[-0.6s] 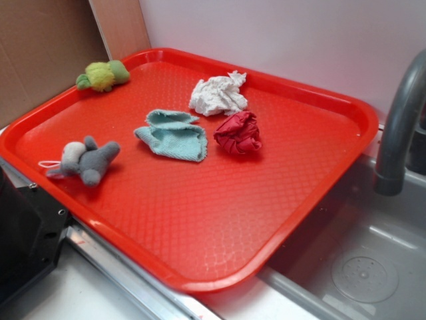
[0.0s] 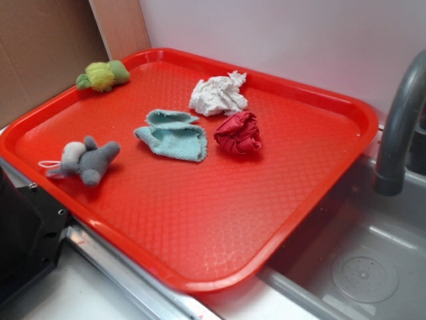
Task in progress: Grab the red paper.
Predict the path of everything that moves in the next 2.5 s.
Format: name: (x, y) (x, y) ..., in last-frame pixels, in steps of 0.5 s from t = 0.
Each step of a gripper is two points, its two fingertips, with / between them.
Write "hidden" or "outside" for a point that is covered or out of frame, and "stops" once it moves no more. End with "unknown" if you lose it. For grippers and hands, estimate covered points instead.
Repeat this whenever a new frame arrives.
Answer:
robot's right gripper: outside/(53, 2) (141, 57)/(147, 89) (169, 81)/(177, 112) (189, 88)/(195, 121) (228, 115)/(231, 149) (252, 130)/(257, 160)

